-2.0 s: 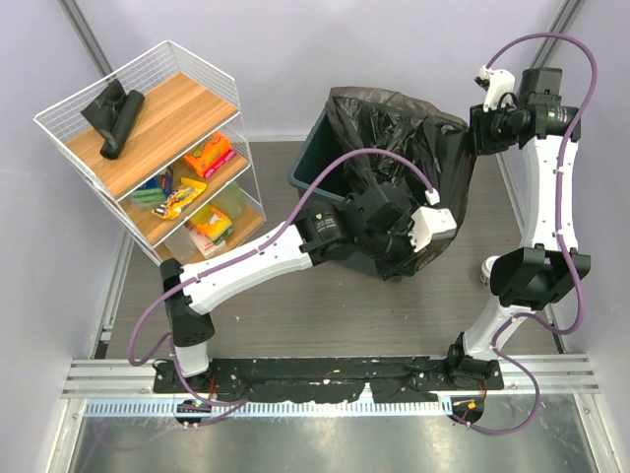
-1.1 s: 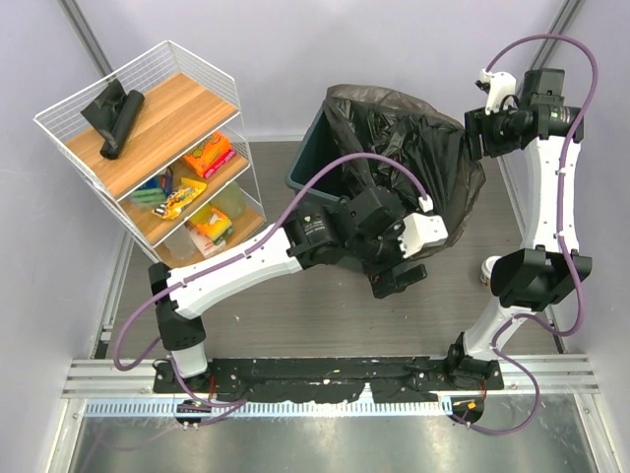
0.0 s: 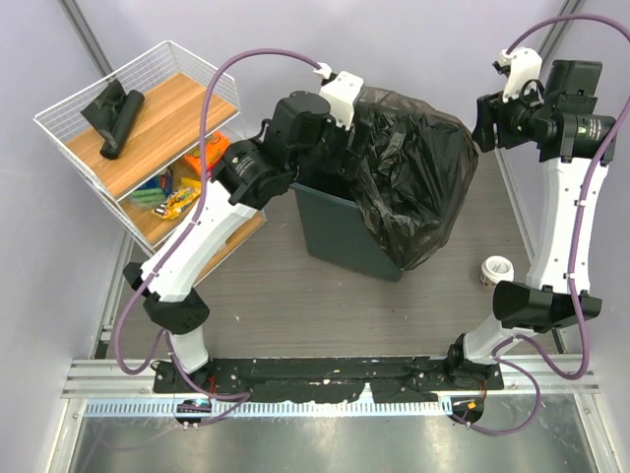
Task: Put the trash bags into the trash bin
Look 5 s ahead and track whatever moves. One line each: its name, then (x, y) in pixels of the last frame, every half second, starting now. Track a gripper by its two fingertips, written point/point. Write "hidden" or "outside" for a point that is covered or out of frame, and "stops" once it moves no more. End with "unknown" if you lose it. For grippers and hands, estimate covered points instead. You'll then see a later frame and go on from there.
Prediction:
open black trash bag: (406, 169) (406, 169) (398, 168) (390, 166) (383, 162) stops
robot's left gripper: (333, 139)/(364, 154) (340, 141)/(356, 146) (331, 144)/(331, 144) (306, 143)/(306, 144) (288, 145)/(288, 145) (285, 159)/(285, 159) (283, 167)/(283, 167) (278, 178)/(279, 178) (279, 177)/(279, 177) (276, 178)/(276, 179) (252, 157)/(276, 192)
robot's right gripper: (474, 137)/(500, 127) (470, 145)/(496, 135) (469, 146)/(495, 136) (460, 148)/(484, 137) (426, 166)/(446, 150) (398, 184)/(414, 164) (395, 189)/(411, 168) (395, 191)/(412, 169) (398, 187)/(417, 166) (393, 163)/(415, 145) (393, 161)/(416, 143)

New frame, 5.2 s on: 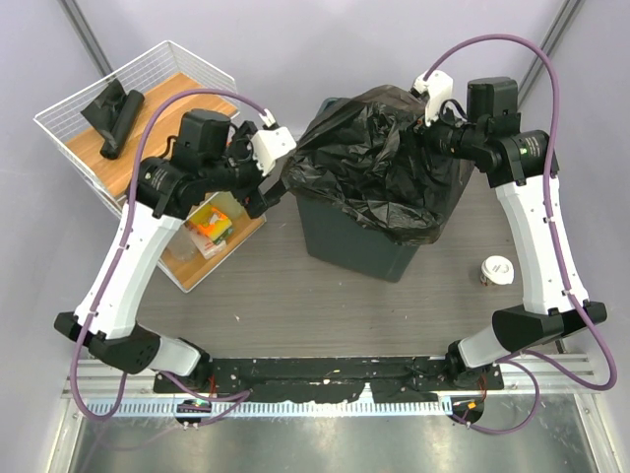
robot's left gripper: (258, 163)/(279, 199) (277, 167)/(288, 200) (288, 183)/(289, 187) (288, 195)/(288, 196) (287, 206)/(288, 208) (271, 165)/(286, 201) (284, 103)/(306, 140) (352, 103)/(373, 140) (358, 87)/(378, 123) (360, 87)/(378, 118) (363, 93)/(377, 119)
robot's right gripper: (393, 161)/(416, 143) (393, 164)/(416, 145) (395, 168)/(418, 149) (398, 167)/(421, 148) (405, 162)/(430, 144) (404, 137)/(431, 119) (398, 133)/(424, 115) (418, 129)/(448, 114) (445, 134)/(475, 124) (444, 137)/(474, 127) (445, 140)/(474, 131)

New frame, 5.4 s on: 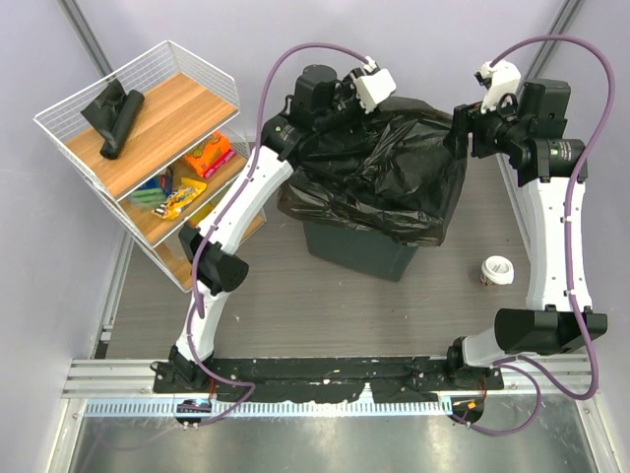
open black trash bag: (376, 169) (376, 165) (377, 162) (376, 159) (375, 157) (375, 155) (379, 152) stops
robot's left gripper: (363, 93)/(373, 110) (358, 84)/(359, 84) (351, 81)/(352, 81) (337, 76)/(337, 76) (339, 76)/(339, 77) (335, 77)/(335, 77) (332, 81)/(332, 81) (318, 71)/(333, 86) (313, 89)/(313, 89) (313, 96)/(313, 96) (296, 92)/(306, 103)
robot's right gripper: (446, 142)/(475, 133) (443, 147)/(471, 139) (443, 145)/(470, 137) (439, 148)/(465, 140) (433, 155)/(458, 147) (436, 156)/(460, 149) (439, 171)/(464, 158) (441, 182)/(466, 168) (442, 182)/(466, 169) (442, 189)/(467, 174) (444, 194)/(469, 177)

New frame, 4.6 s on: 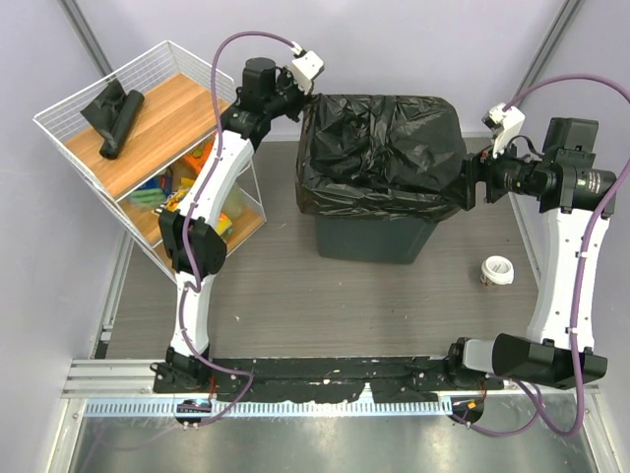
robot's left gripper: (309, 97)/(310, 97) (289, 87)/(308, 108) (278, 80)/(302, 106) (262, 58)/(294, 86) (279, 101)/(308, 116) (288, 115)/(316, 124) (286, 131)/(318, 145) (266, 146)/(295, 172) (270, 166)/(283, 197) (293, 169)/(298, 202) (310, 193)/(313, 216)
robot's right gripper: (442, 192)/(467, 176) (444, 195)/(469, 177) (445, 193)/(472, 175) (445, 191)/(472, 174) (444, 152)/(469, 147) (450, 140)/(471, 142) (452, 139)/(472, 141) (453, 145)/(475, 146) (453, 151)/(475, 152) (454, 150)/(476, 150) (453, 127)/(471, 132)

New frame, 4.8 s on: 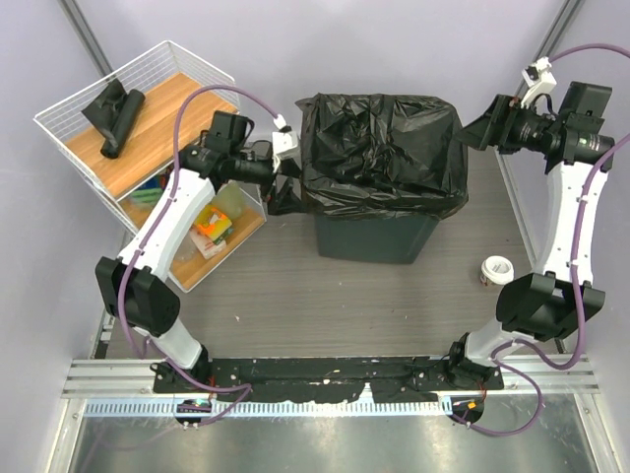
robot's left gripper: (304, 178)/(308, 209) (314, 200)/(315, 207) (316, 208)/(316, 208) (314, 209)/(314, 209) (313, 208)/(314, 208) (315, 209)/(315, 209) (315, 209)/(315, 209) (315, 212)/(316, 212) (312, 222)/(312, 222) stops
robot's right gripper: (455, 136)/(476, 138) (448, 131)/(460, 137) (449, 132)/(455, 136) (457, 135)/(458, 137) (461, 139)/(461, 141) (467, 139)/(467, 142) (466, 143)/(466, 144) (466, 145)/(466, 145) (468, 144)/(468, 144) (470, 154)/(470, 155) (467, 161)/(467, 161)

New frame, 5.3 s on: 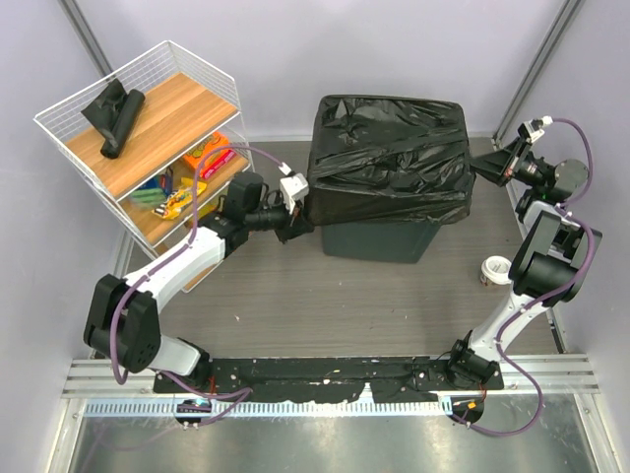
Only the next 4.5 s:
robot's left gripper: (313, 228)/(313, 228) (313, 232)/(313, 232) (303, 224)/(313, 236) (296, 218)/(315, 239) (296, 217)/(316, 238) (291, 212)/(312, 234) (293, 201)/(315, 223) (303, 193)/(319, 220) (310, 202)/(321, 224) (316, 214)/(316, 215)
robot's right gripper: (467, 163)/(467, 163) (472, 151)/(472, 151) (486, 133)/(479, 144) (494, 98)/(489, 107) (490, 46)/(492, 48) (469, 112)/(486, 124) (487, 134)/(499, 148) (477, 149)/(481, 163) (466, 145)/(468, 156) (463, 141)/(463, 142)

